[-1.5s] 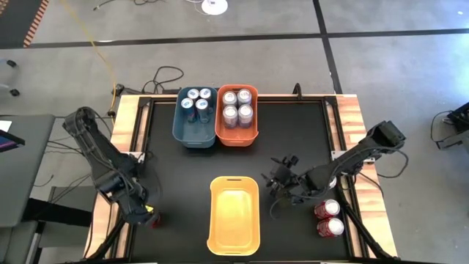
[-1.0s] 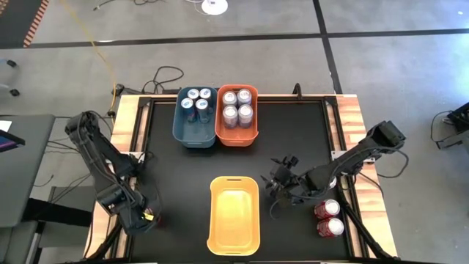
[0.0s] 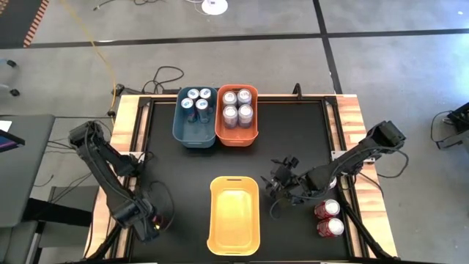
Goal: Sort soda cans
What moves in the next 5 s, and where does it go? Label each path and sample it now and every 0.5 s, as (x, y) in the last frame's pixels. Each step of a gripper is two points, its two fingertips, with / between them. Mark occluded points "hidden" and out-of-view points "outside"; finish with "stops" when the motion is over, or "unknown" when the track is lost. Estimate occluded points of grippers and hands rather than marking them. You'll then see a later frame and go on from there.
yellow plastic bin: (234, 216) (234, 216) (234, 216) (234, 216) (234, 216) (233, 209) (233, 206) stops
red soda can: (154, 219) (172, 204) (190, 189) hidden hidden hidden hidden (229, 185) stops
left gripper: (161, 213)/(148, 227) (178, 198)/(168, 212) (195, 182)/(187, 197) (213, 182)/(207, 197) (232, 185)/(227, 200) (232, 180)/(227, 195) (233, 176)/(227, 195) (231, 167)/(224, 191) (224, 163)/(217, 187) (214, 163)/(210, 185) (204, 163)/(202, 184)
right gripper: (260, 176)/(271, 159) (261, 175)/(271, 159) (262, 173)/(272, 159) (266, 174)/(275, 161) (271, 176)/(279, 163) (271, 176)/(279, 163) (272, 177)/(280, 164) (282, 181)/(289, 163) (295, 186)/(300, 164) (307, 190)/(310, 167) (318, 194)/(320, 170)

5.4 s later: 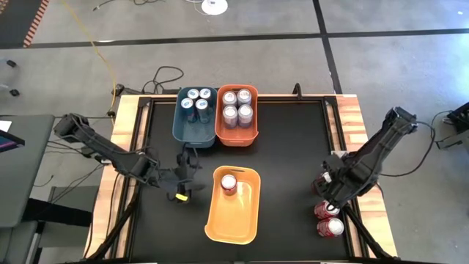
red soda can: (324, 183) (324, 183) hidden (296, 174) (261, 173) (245, 184) hidden hidden (247, 186) stops
left gripper: (203, 167)/(204, 187) (197, 160)/(199, 182) (188, 141)/(193, 162) (187, 137)/(191, 159) (187, 138)/(192, 159) (187, 138)/(192, 159) (187, 138)/(192, 159) (187, 138)/(192, 159) (187, 138)/(192, 159) (186, 135)/(191, 158) (185, 126)/(188, 150)
right gripper: (319, 194)/(321, 171) (320, 192)/(321, 175) (315, 191)/(315, 175) (296, 182)/(292, 167) (262, 181)/(258, 166) (247, 193)/(245, 177) (247, 194)/(245, 178) (249, 196)/(248, 175) (261, 195)/(260, 173) (292, 211)/(289, 188) (316, 220)/(312, 198)

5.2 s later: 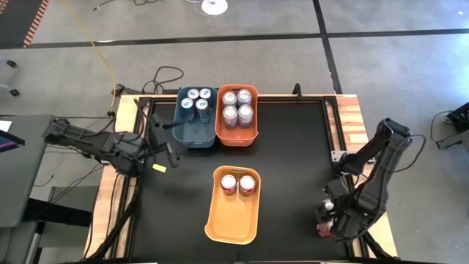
red soda can: (327, 209) (326, 209) (324, 210) (303, 203) (269, 195) (234, 198) hidden hidden (227, 200) stops
right gripper: (322, 221)/(320, 199) (322, 220)/(319, 200) (322, 219)/(318, 202) (303, 211)/(299, 196) (272, 203)/(267, 187) (236, 207)/(234, 190) (229, 209)/(227, 193) (229, 211)/(226, 192) (230, 213)/(226, 190) (248, 219)/(253, 191) (272, 230)/(287, 204)

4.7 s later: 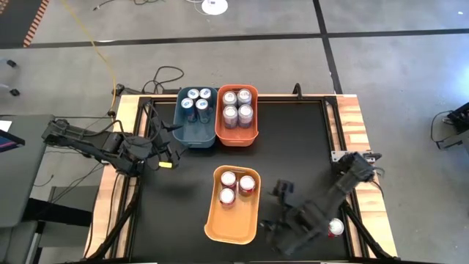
red soda can: (331, 227) hidden hidden (331, 227) (331, 227) (331, 227) (325, 225) (297, 212) (269, 198) (251, 202) hidden
right gripper: (260, 222)/(270, 193) (281, 235)/(298, 212) (290, 233)/(305, 211) (315, 237)/(319, 213) (326, 238)/(326, 216) (325, 236)/(325, 219) (320, 233)/(319, 217) (295, 220)/(293, 204) (270, 207)/(267, 190) (252, 210)/(249, 194) (244, 211)/(244, 195)

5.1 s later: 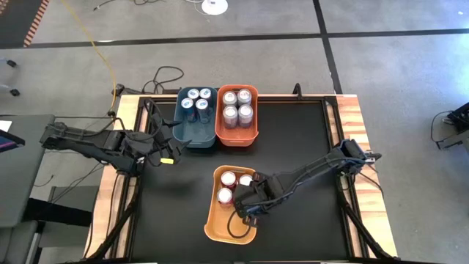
yellow plastic bin: (233, 205) (233, 205) (233, 205) (233, 205) (233, 205) (237, 205) (254, 202) (259, 202) stops
red soda can: (229, 182) (229, 182) (229, 182) (229, 182) (229, 182) (231, 182) (248, 179) (255, 179) stops
red soda can: (246, 185) (246, 185) (246, 185) (246, 185) (246, 185) (248, 185) (265, 183) (272, 183) stops
red soda can: (225, 197) (225, 197) (224, 197) (224, 197) (224, 197) (226, 198) (244, 194) (250, 194) stops
red soda can: hidden hidden (241, 201) (240, 203) (240, 204) (243, 204) (259, 202) (265, 202) stops
left gripper: (182, 121)/(192, 140) (182, 121)/(192, 140) (183, 127)/(191, 146) (186, 157)/(188, 175) (196, 197)/(193, 205) (218, 199)/(215, 206) (234, 189)/(232, 197) (240, 184)/(237, 193) (224, 178)/(222, 189) (215, 174)/(212, 184) (213, 172)/(210, 183)
right gripper: (243, 211)/(243, 194) (242, 210)/(243, 193) (248, 213)/(251, 190) (263, 232)/(269, 211) (269, 232)/(272, 213) (275, 232)/(273, 213) (293, 226)/(289, 205) (290, 197)/(288, 181) (278, 190)/(275, 173) (274, 186)/(271, 171) (275, 182)/(274, 172)

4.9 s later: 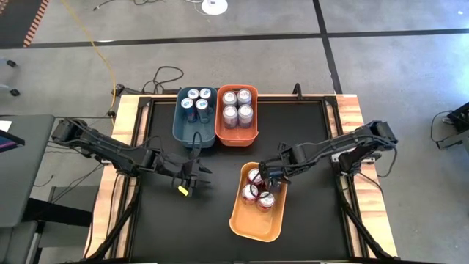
yellow plastic bin: (259, 202) (265, 194) (275, 180) (286, 157) (289, 146) (289, 146) (289, 146) (285, 139) (281, 132) (279, 122) (279, 117)
red soda can: (255, 179) (261, 172) (267, 156) (272, 139) (272, 131) (272, 131) (272, 131) (270, 123) (269, 114) (269, 104) (270, 98)
red soda can: (272, 183) (278, 177) (286, 163) (289, 138) (288, 128) (288, 128) (288, 128) (287, 121) (286, 114) (285, 106) (287, 100)
red soda can: (250, 194) (255, 186) (264, 173) (274, 155) (276, 146) (276, 146) (276, 146) (273, 138) (269, 130) (267, 120) (268, 114)
red soda can: (265, 202) (270, 194) (280, 180) (290, 156) (292, 144) (292, 144) (292, 144) (288, 138) (284, 131) (282, 123) (283, 117)
left gripper: (213, 172)/(210, 183) (213, 172)/(210, 183) (212, 173)/(210, 183) (210, 172)/(209, 183) (211, 167)/(210, 177) (210, 172)/(210, 177) (211, 169)/(211, 172) (210, 164)/(210, 166) (208, 158)/(208, 160) (208, 154)/(208, 156) (208, 153)/(208, 155)
right gripper: (275, 183)/(273, 173) (278, 177)/(276, 169) (281, 159)/(279, 153) (281, 135)/(280, 129) (278, 121)/(276, 115) (281, 128)/(276, 122) (283, 131)/(279, 128) (281, 125)/(277, 122) (279, 119)/(276, 116) (279, 111)/(276, 108) (279, 106)/(276, 103)

